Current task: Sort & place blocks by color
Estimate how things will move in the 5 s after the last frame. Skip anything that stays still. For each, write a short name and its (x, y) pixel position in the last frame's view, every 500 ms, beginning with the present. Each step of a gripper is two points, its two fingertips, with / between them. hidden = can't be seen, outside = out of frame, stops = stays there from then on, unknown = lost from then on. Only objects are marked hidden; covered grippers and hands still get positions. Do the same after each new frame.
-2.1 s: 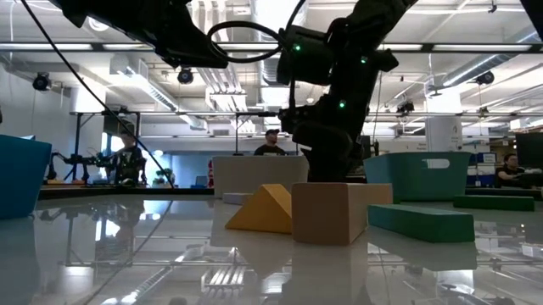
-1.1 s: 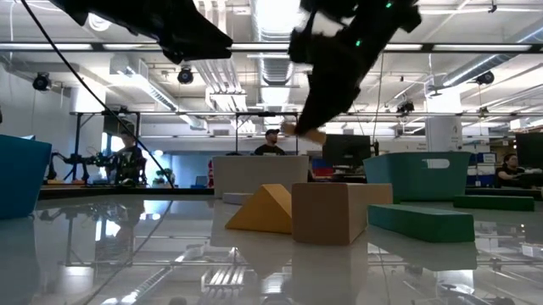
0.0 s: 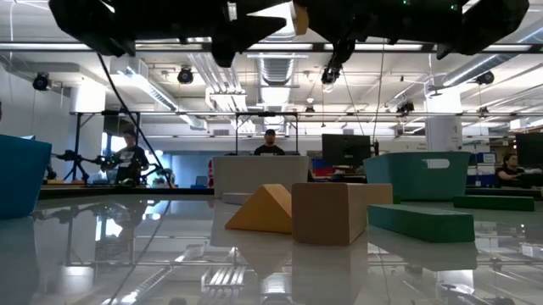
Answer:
flat light-orange block: (300, 13) (299, 24) (298, 35) (298, 47) (136, 40) (6, 35) hidden hidden hidden hidden hidden
robot's left gripper: (284, 19)/outside (303, 18)/outside (304, 17)/(307, 6) (296, 65)/(300, 54) (155, 80)/(151, 68) outside outside outside outside (112, 39)/(83, 37) (183, 21)/(178, 31)
robot's right gripper: (294, 1)/(293, 11) outside/(293, 8) outside/(293, 11) outside/(304, 8) (324, 0)/(323, 17) (319, 15)/(318, 29) (315, 26)/(314, 40) (315, 25)/(315, 39) (315, 25)/(315, 40) (321, 50)/(321, 65) (368, 103)/(363, 109)

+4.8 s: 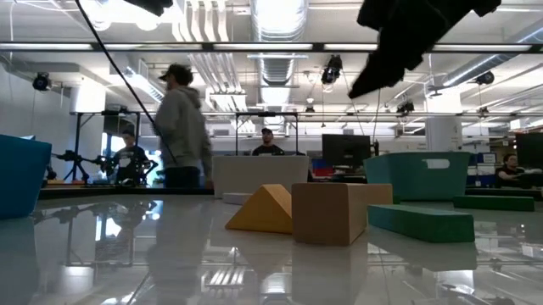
tan rectangular wooden block: (371, 195) (371, 195) (371, 195) (371, 195) (371, 195) (340, 140) (316, 123) (295, 132) (275, 141) (266, 142) (290, 80)
robot's left gripper: (171, 8)/(165, 15) (200, 53)/(194, 65) (231, 58)/(230, 68) (231, 51)/(231, 60) (231, 53)/(231, 61) (228, 59)/(230, 66) (220, 45)/(224, 53) (202, 47)/(210, 45) (198, 54)/(206, 49) stops
robot's right gripper: (355, 90)/(351, 98) (381, 109)/(373, 117) (377, 165)/(368, 166) (382, 199)/(372, 195) (380, 198)/(375, 196) (363, 139)/(358, 140) (306, 109)/(308, 110) (279, 100)/(282, 102) (268, 126)/(274, 130) (268, 138)/(274, 141) (300, 80)/(302, 89)

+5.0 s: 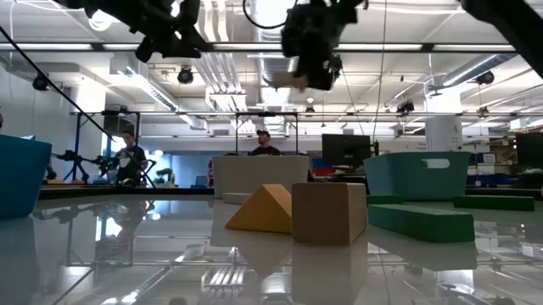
tan rectangular wooden block: (290, 80) (303, 137) hidden hidden hidden hidden hidden hidden hidden hidden hidden
robot's right gripper: (300, 80)/(302, 89) (313, 137)/(313, 141) (329, 188)/(330, 189) (280, 111)/(285, 116) (253, 149)/(257, 152) (260, 179)/(262, 180) (262, 191)/(263, 192) (259, 180)/(260, 180) (249, 148)/(249, 148) (253, 164)/(254, 166) (261, 190)/(263, 189)

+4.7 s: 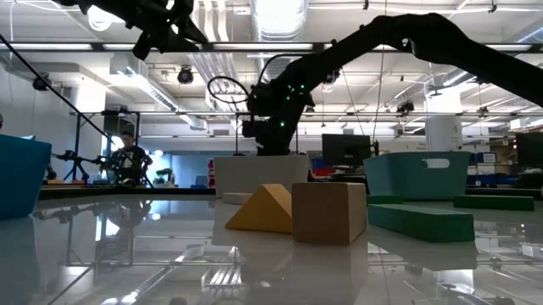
robot's right gripper: (258, 181)/(260, 181) (261, 190)/(263, 190) (260, 185)/(261, 184) (258, 177)/(258, 177) (257, 174)/(257, 174) (256, 165)/(256, 165) (259, 154)/(259, 154) (258, 157)/(258, 158) (256, 164)/(258, 166) (257, 184)/(259, 183) (259, 188)/(261, 188)

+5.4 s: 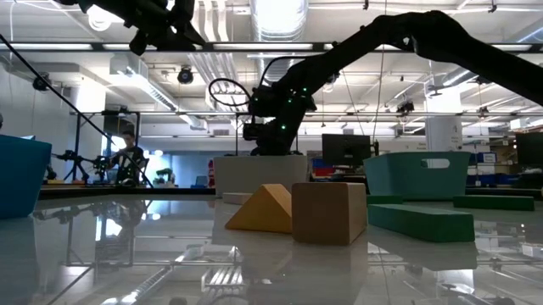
robot's right gripper: (260, 188)/(260, 188) (253, 174)/(253, 174) (250, 172)/(250, 172) (249, 172)/(251, 173) (255, 181)/(256, 183) (257, 189)/(259, 190) (258, 189)/(259, 190) (254, 178)/(255, 179) (254, 176)/(254, 176) (257, 181)/(258, 184) (262, 192)/(263, 194)

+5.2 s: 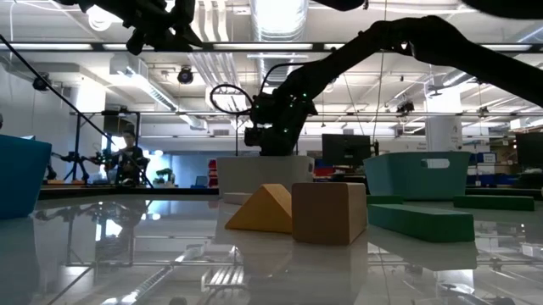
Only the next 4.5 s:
robot's right gripper: (262, 193)/(263, 194) (258, 186)/(259, 187) (256, 172)/(256, 172) (249, 168)/(249, 169) (251, 179)/(254, 182) (252, 188)/(254, 189) (254, 190)/(255, 190) (254, 177)/(254, 177) (256, 185)/(256, 185) (259, 181)/(259, 181)

